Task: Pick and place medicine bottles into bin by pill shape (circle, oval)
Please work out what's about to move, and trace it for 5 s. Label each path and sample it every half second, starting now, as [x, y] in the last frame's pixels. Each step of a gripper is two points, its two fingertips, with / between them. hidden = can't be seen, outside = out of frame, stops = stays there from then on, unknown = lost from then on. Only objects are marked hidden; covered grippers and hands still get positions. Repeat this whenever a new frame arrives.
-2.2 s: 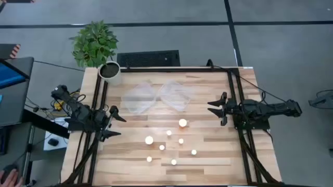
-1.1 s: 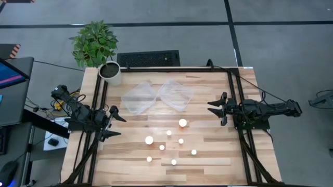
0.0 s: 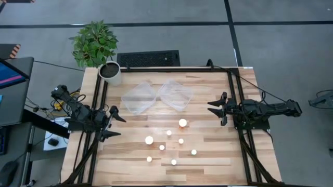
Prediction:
robot's left gripper: [126, 123]/[121, 134] [124, 120]/[118, 131] [106, 96]/[97, 104] [117, 97]/[109, 103] [137, 119]/[139, 128] [147, 137]/[151, 148] [149, 134]/[152, 145] stops
robot's right gripper: [207, 109]/[208, 103] [207, 108]/[208, 103] [212, 103]/[211, 99] [227, 93]/[224, 89] [232, 95]/[230, 90] [229, 98]/[228, 92] stops

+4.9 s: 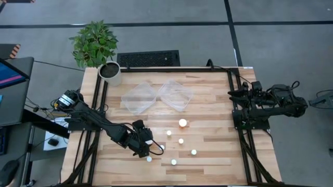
large amber pill bottle with white cap: [149, 141] [149, 141] [149, 141] [149, 140] [150, 139] [153, 134] [154, 115] [152, 92] [144, 87] [144, 91] [144, 92]
robot's left gripper: [149, 132]/[152, 143] [151, 134]/[153, 144] [150, 133]/[152, 144] [150, 134]/[151, 145] [150, 135]/[150, 142] [152, 133]/[153, 139] [153, 110]/[157, 116] [147, 90]/[150, 95] [142, 88]/[146, 93] stops

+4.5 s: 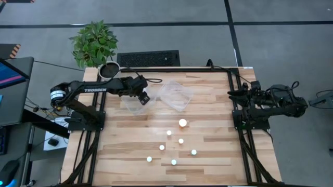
robot's left gripper: [142, 89]/[145, 93] [141, 89]/[145, 93] [142, 89]/[146, 93] [142, 88]/[147, 93] [147, 84]/[152, 91] [168, 102]/[170, 111] [176, 110]/[179, 119] [176, 113]/[178, 122] [184, 113]/[185, 122] [186, 117]/[186, 126] [184, 119]/[184, 128]

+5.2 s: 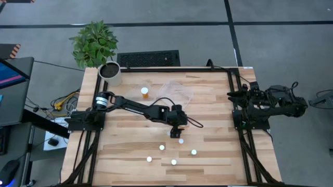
large amber pill bottle with white cap: [183, 124] [183, 124] [183, 118] [183, 114] hidden hidden hidden hidden hidden [138, 96] [138, 96]
robot's left gripper: [184, 120]/[184, 129] [184, 121]/[184, 127] [185, 119]/[185, 126] [176, 102]/[179, 109] [141, 95]/[146, 100] [135, 91]/[140, 95] [135, 91]/[140, 95] [136, 92]/[141, 96] [135, 92]/[142, 96] [138, 91]/[144, 96] [161, 108]/[165, 116]

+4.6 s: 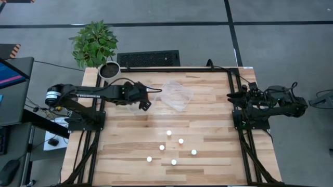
small pill bottle with white cap: [181, 142] [181, 142] [181, 142] [181, 142] [181, 142] [181, 142] [181, 142] [181, 142] [181, 142] [181, 141] [180, 135]
robot's left gripper: [141, 92]/[148, 98] [164, 111]/[167, 119] [173, 126]/[175, 136] [184, 134]/[184, 144] [183, 138]/[183, 147] [182, 136]/[181, 146] [182, 137]/[181, 144] [182, 138]/[181, 143] [182, 137]/[181, 144] [182, 139]/[181, 146] [183, 139]/[182, 143]

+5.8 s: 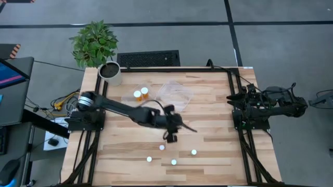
small pill bottle with white cap: [180, 126] hidden [134, 100] hidden hidden hidden hidden hidden hidden hidden hidden
robot's left gripper: [180, 122]/[181, 125] [145, 100]/[147, 103] [132, 98]/[135, 100] [132, 97]/[135, 98] [131, 97]/[134, 98] [131, 97]/[134, 99] [131, 97]/[136, 100] [131, 98]/[136, 100] [132, 97]/[138, 101] [132, 95]/[138, 99] [137, 95]/[143, 99]

